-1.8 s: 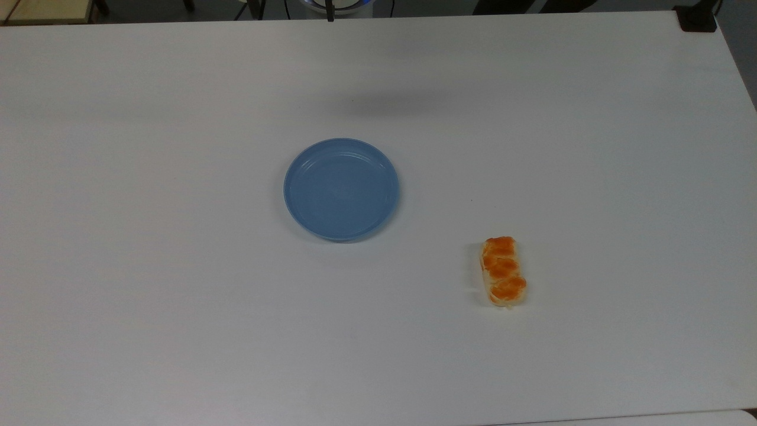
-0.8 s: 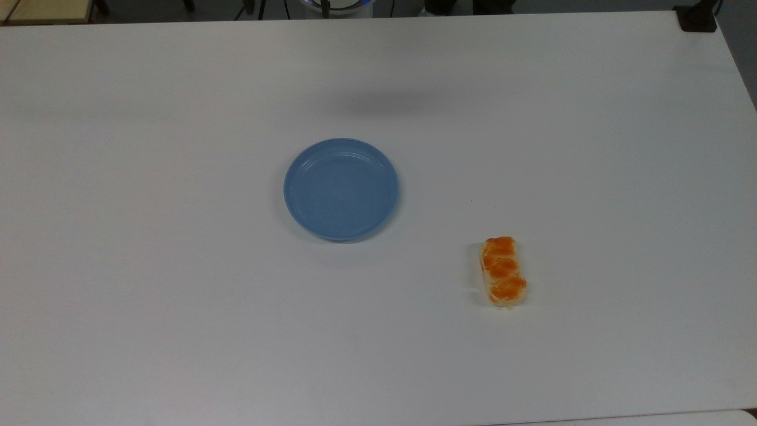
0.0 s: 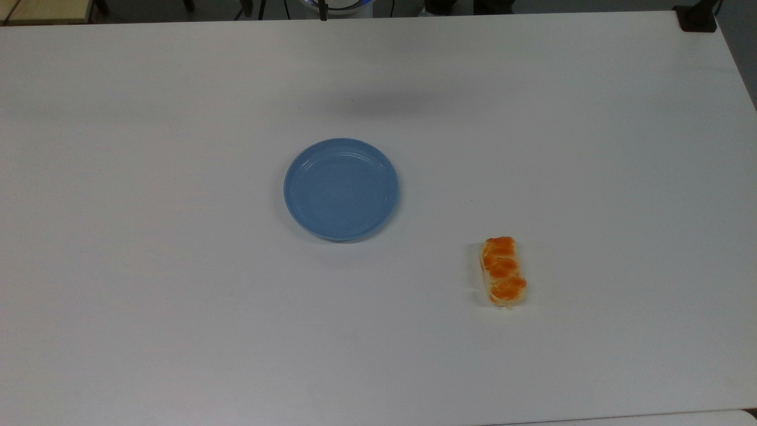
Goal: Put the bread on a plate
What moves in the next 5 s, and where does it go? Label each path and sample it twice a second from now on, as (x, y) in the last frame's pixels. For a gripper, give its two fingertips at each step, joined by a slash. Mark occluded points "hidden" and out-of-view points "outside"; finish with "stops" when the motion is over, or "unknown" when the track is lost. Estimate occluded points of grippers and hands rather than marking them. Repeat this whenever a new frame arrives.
gripper: (253, 13)/(322, 17) (271, 36)/(339, 38) (336, 97)/(400, 95) (417, 119)/(478, 110) (433, 152)/(492, 144) (429, 188)/(486, 182) (439, 220)/(493, 217) (452, 233)/(508, 231) (458, 250)/(513, 249) (466, 256)/(521, 255) (468, 261)/(521, 260)

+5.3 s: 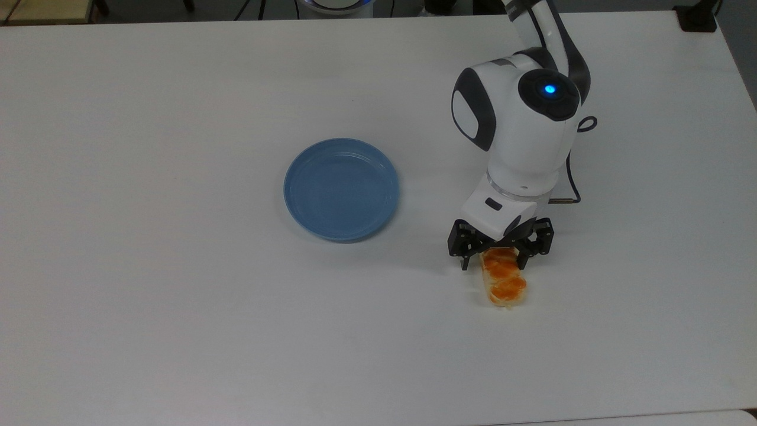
golden bread roll: (503, 271) (504, 271) (504, 271) (499, 268) (474, 258) (412, 228) (388, 199) (360, 188) stops
gripper: (467, 264)/(519, 264) (476, 265)/(523, 265) (498, 267)/(509, 267) (498, 264)/(508, 264) (475, 252)/(483, 252) (406, 222)/(414, 222) (386, 191)/(394, 191) (356, 178)/(363, 177) (343, 185)/(374, 182) (332, 180)/(385, 175) (311, 124)/(370, 124)

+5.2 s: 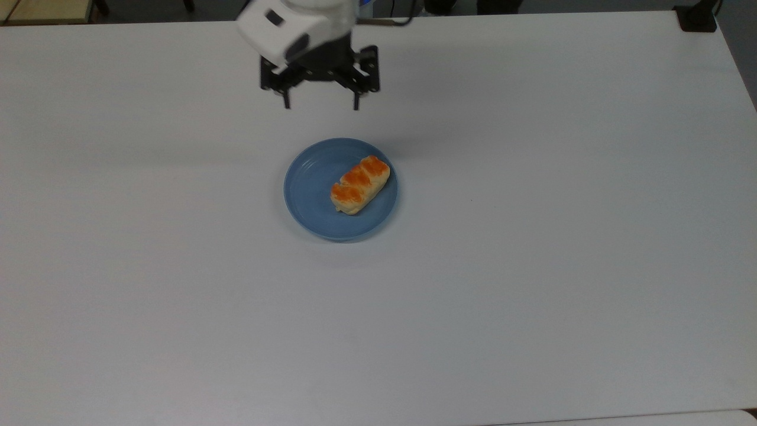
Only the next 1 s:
gripper: (290, 103)/(352, 105) (238, 61)/(305, 65) (236, 49)/(303, 53)

